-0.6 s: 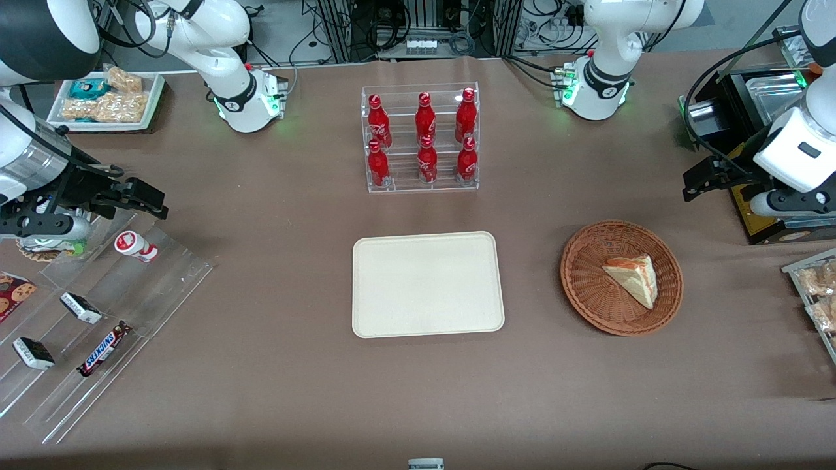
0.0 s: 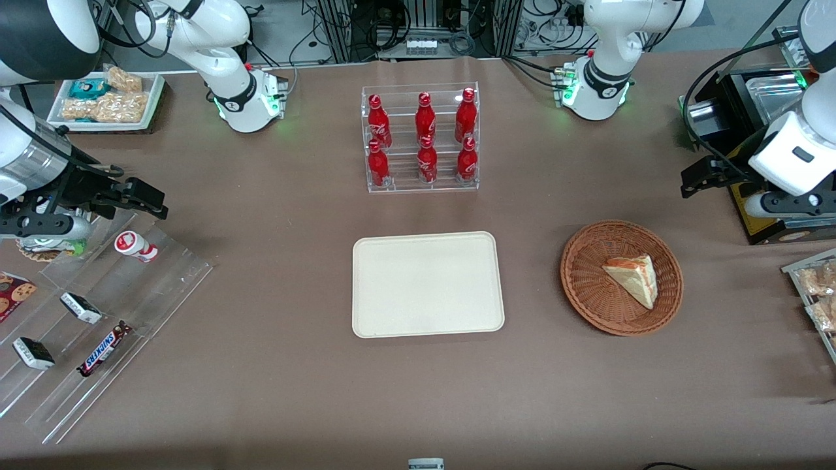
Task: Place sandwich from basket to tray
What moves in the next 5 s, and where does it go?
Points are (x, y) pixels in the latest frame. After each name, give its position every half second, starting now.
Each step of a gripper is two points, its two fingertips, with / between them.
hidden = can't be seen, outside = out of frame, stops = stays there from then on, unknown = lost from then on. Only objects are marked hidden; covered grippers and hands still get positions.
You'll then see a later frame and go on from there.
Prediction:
triangular sandwich: (635, 278) (635, 278) (635, 278) (635, 278) (635, 278) (635, 278) (637, 284) (559, 290) (481, 291) (437, 288) (435, 289)
gripper: (685, 193)/(739, 192) (672, 200)/(723, 198) (641, 233)/(683, 232) (632, 255)/(668, 247) (636, 274)/(654, 247) (630, 278)/(643, 254) (640, 278)/(644, 269) (573, 278)/(577, 275) (473, 275)/(478, 273) (429, 266)/(434, 265) (433, 274)/(439, 272)

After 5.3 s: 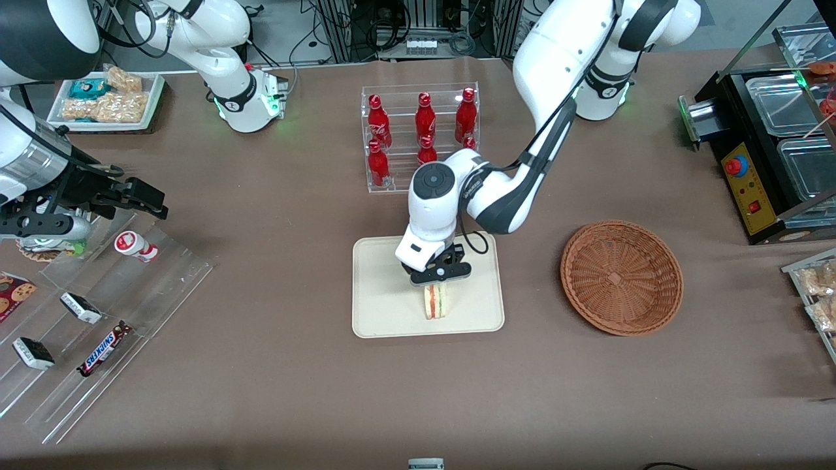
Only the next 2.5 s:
gripper: (422, 277)/(443, 272) (463, 271)/(503, 257) (569, 278)/(611, 264) (644, 249)/(692, 243) (699, 201)/(754, 210) (714, 182)/(770, 193)

